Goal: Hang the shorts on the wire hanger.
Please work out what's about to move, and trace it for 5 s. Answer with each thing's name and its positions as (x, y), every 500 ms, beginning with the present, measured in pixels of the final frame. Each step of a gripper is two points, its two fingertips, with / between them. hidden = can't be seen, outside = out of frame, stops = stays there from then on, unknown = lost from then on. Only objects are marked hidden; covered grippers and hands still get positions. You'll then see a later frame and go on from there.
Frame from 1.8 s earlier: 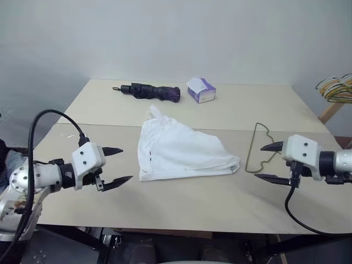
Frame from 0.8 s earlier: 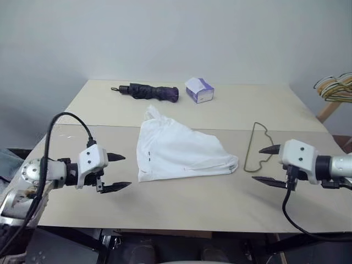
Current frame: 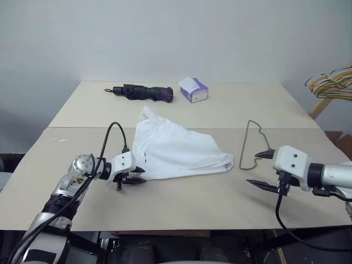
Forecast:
white shorts: (174, 150) (172, 148) (169, 147) (168, 146) (167, 144) (166, 135) (164, 121) (163, 107) (164, 148) (166, 121) (168, 70)
green wire hanger: (257, 147) (254, 145) (256, 146) (257, 147) (257, 147) (255, 146) (252, 145) (249, 144) (252, 145) (257, 147) (256, 145)
left gripper: (145, 171)/(147, 181) (139, 169)/(139, 172) (130, 158)/(130, 161) (126, 154)/(127, 157) (125, 155)/(126, 158) (119, 142)/(120, 145) (110, 120)/(111, 123) (101, 97)/(102, 100) (106, 179)/(106, 182) (106, 120)/(106, 123) (101, 28)/(102, 31)
right gripper: (254, 156)/(246, 180) (248, 152)/(241, 175) (230, 155)/(227, 177) (220, 156)/(218, 177) (219, 162)/(219, 172) (220, 155)/(220, 157) (221, 134)/(220, 138) (221, 114)/(221, 118) (220, 168)/(221, 171) (226, 123)/(226, 126) (233, 68)/(232, 72)

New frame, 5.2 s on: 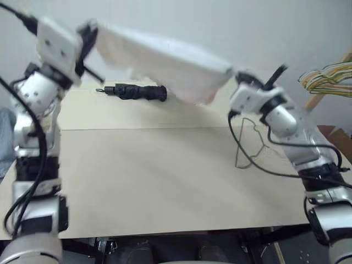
white shorts: (168, 65) (164, 145) (161, 164) (157, 174) (157, 174) (154, 175) (151, 177) stops
green wire hanger: (252, 145) (252, 145) (252, 145) (252, 145) (255, 145) (259, 148) (252, 146) (248, 145) (247, 144) (220, 106) (188, 104)
left gripper: (97, 26)/(98, 30) (109, 184)/(110, 187) (102, 207)/(101, 213) (105, 190)/(99, 217) (151, 140)/(150, 169) (156, 134)/(155, 163) (161, 132)/(161, 162) (166, 131)/(167, 162) (169, 129)/(173, 160) (197, 112)/(200, 113) (185, 100)/(189, 101)
right gripper: (235, 74)/(234, 78) (217, 166)/(218, 169) (223, 176)/(225, 184) (228, 163)/(230, 191) (238, 139)/(228, 152) (255, 168)/(252, 171) (249, 160)/(246, 163) (247, 160)/(245, 163) (244, 160)/(243, 163) (227, 137)/(225, 140) (206, 142)/(205, 145)

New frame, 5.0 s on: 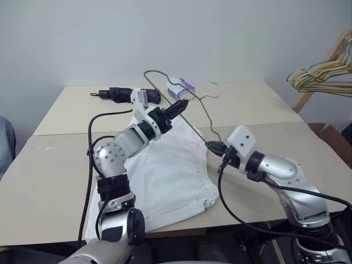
green wire hanger: (188, 104) (187, 106) (179, 100) (159, 78) (161, 73) (164, 73) (179, 56) (213, 94) (246, 172) (245, 176) (240, 175)
left gripper: (185, 100)/(189, 101) (182, 102)/(184, 104) (175, 96)/(177, 98) (150, 82)/(151, 85) (149, 78)/(150, 81) (153, 78)/(154, 81) (164, 91)/(165, 103) (160, 116)/(165, 134) (156, 142)/(162, 163) (156, 144)/(162, 165) (156, 146)/(162, 167)
right gripper: (206, 142)/(205, 145) (206, 142)/(204, 147) (211, 135)/(201, 150) (219, 139)/(213, 151) (189, 141)/(186, 155) (186, 140)/(184, 144) (185, 131)/(184, 134) (212, 156)/(211, 159) (251, 207)/(250, 210) (250, 210)/(249, 213) (248, 211)/(247, 213)

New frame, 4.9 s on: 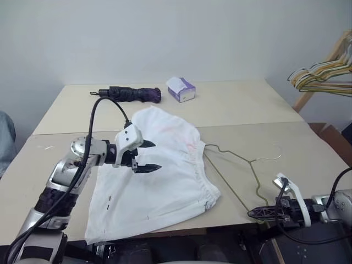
white shorts: (151, 177) (152, 177) (151, 177) (151, 176) (151, 173) (152, 170) (151, 169) (144, 175) (143, 177) stops
green wire hanger: (242, 177) (234, 170) (231, 170) (222, 163) (215, 156) (216, 148) (208, 140) (186, 143) (177, 144) (175, 142) (173, 141)
left gripper: (156, 145)/(162, 167) (157, 149)/(163, 170) (157, 149)/(164, 170) (159, 148)/(167, 169) (161, 147)/(168, 168) (161, 145)/(169, 166) (161, 134)/(167, 157) (156, 93)/(155, 123) (156, 113)/(148, 138) (153, 128)/(145, 145) (149, 131)/(149, 137)
right gripper: (248, 212)/(247, 215) (247, 205)/(246, 207) (252, 206)/(252, 209) (240, 198)/(240, 200) (231, 191)/(231, 193) (226, 184)/(226, 186) (217, 173)/(217, 175) (213, 164)/(212, 166) (206, 161)/(206, 164) (205, 160)/(204, 163) (203, 160)/(203, 163)

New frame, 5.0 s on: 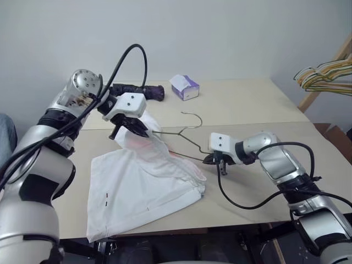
white shorts: (142, 177) (142, 176) (141, 172) (143, 170) (154, 170) (165, 170) (169, 171) (185, 165) stops
green wire hanger: (173, 141) (173, 139) (173, 125) (173, 118) (173, 122) (172, 126) (170, 132) (176, 131) (178, 133) (181, 130) (182, 131)
left gripper: (149, 131)/(149, 137) (149, 127)/(150, 133) (149, 117)/(150, 123) (148, 113)/(149, 118) (144, 116)/(146, 122) (140, 119)/(142, 125) (139, 124)/(141, 130) (146, 121)/(147, 127) (150, 124)/(151, 129) (153, 121)/(154, 127) (154, 120)/(155, 127)
right gripper: (203, 160)/(203, 163) (203, 147)/(201, 160) (205, 158)/(196, 170) (206, 169)/(194, 177) (213, 162)/(206, 167) (220, 154)/(218, 157) (222, 151)/(222, 153) (223, 133)/(223, 135) (215, 131)/(214, 134) (213, 127)/(208, 141) (206, 134)/(204, 140)

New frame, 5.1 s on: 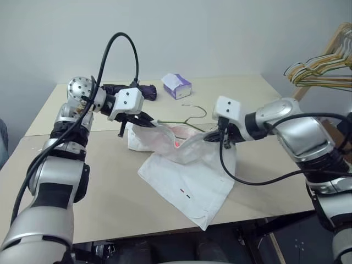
white shorts: (186, 166) (185, 166) (216, 162) (264, 155) (317, 149) (333, 153) (334, 154) (334, 159) (334, 165) (334, 168) (331, 168)
green wire hanger: (183, 131) (183, 134) (232, 125) (308, 116) hidden hidden hidden hidden hidden hidden hidden
left gripper: (155, 120)/(156, 127) (161, 113)/(158, 128) (159, 105)/(162, 127) (170, 104)/(176, 131) (177, 96)/(186, 123) (176, 92)/(188, 120) (178, 92)/(189, 122) (177, 94)/(188, 123) stops
right gripper: (205, 136)/(203, 139) (204, 140)/(203, 142) (247, 140)/(247, 142) (316, 136)/(315, 140) outside outside outside outside outside outside (318, 56)/(326, 65)

